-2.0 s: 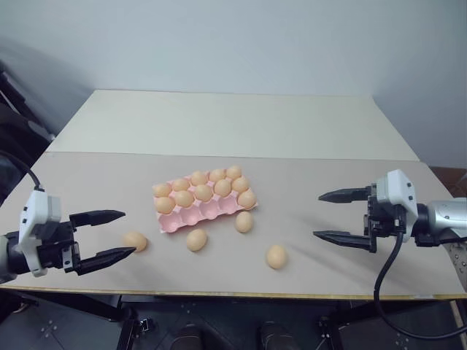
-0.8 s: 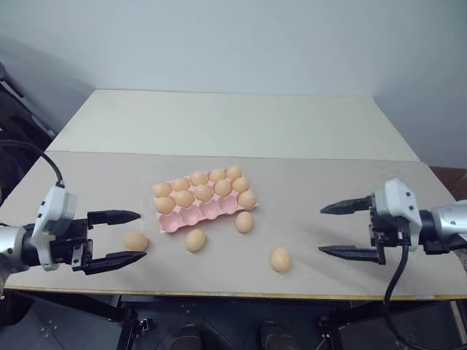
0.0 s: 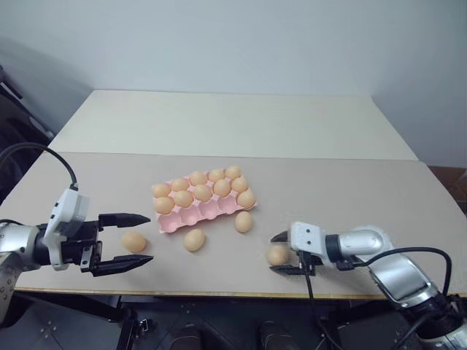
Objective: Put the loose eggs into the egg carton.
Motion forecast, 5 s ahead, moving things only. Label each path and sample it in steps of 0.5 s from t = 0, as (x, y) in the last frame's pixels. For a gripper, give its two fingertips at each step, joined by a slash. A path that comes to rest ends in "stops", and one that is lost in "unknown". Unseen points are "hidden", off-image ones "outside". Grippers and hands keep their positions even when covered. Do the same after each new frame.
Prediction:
brown egg: (278, 255) (252, 211) (226, 195) (228, 203) stops
brown egg: (243, 222) (243, 222) (243, 222) (243, 222) (243, 222) (243, 222) (242, 222) (237, 224) (225, 218) (212, 212) (205, 209)
left gripper: (151, 220)/(154, 257) (148, 213)/(154, 250) (143, 198)/(155, 232) (130, 198)/(141, 232) (106, 212)/(117, 245) (109, 212)/(120, 246) (123, 210)/(133, 245) (124, 212)/(133, 249) (119, 210)/(129, 245) (113, 207)/(125, 241) (107, 208)/(120, 240)
right gripper: (270, 241)/(269, 268) (244, 201)/(242, 222) (222, 184)/(215, 203) (252, 171)/(242, 201) (310, 202)/(306, 236) (293, 203)/(290, 239) (243, 210)/(236, 239) (240, 212)/(235, 234) (256, 201)/(248, 226) (271, 190)/(262, 219) (301, 194)/(294, 226)

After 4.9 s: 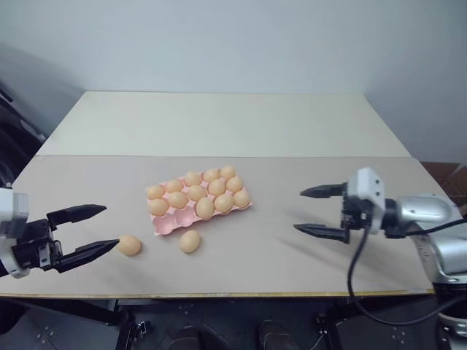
brown egg: (129, 245) (129, 245) (129, 245) (129, 245) (130, 244) (132, 238) (138, 221) (170, 207) (190, 211) (190, 214) (190, 214)
left gripper: (107, 208)/(120, 240) (107, 208)/(120, 240) (112, 209)/(125, 241) (140, 208)/(151, 241) (125, 210)/(135, 242) (131, 221)/(140, 246) (139, 211)/(147, 231) (169, 198)/(177, 218) (179, 185)/(188, 211) (127, 201)/(139, 232) (96, 214)/(112, 246)
right gripper: (300, 193)/(293, 225) (304, 195)/(299, 228) (306, 194)/(302, 229) (297, 196)/(295, 232) (293, 199)/(291, 236) (292, 201)/(289, 238) (292, 199)/(289, 237) (291, 197)/(287, 235) (291, 196)/(285, 235) (291, 198)/(286, 235) (291, 202)/(289, 239)

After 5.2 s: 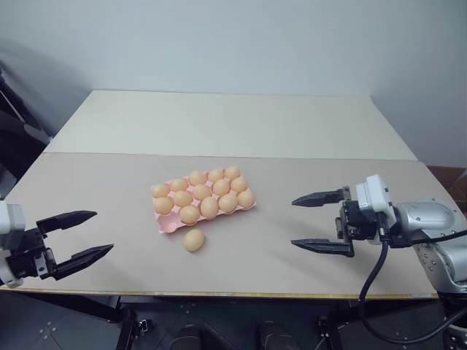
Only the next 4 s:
brown egg: (194, 240) (194, 240) (194, 240) (194, 240) (194, 240) (192, 235) (187, 209) (169, 210) (169, 217)
left gripper: (97, 213)/(114, 245) (133, 206)/(145, 243) (177, 206)/(175, 245) (200, 225)/(192, 260) (205, 229)/(197, 260) (205, 227)/(199, 250) (197, 197)/(197, 222) (174, 192)/(177, 218) (141, 187)/(150, 220)

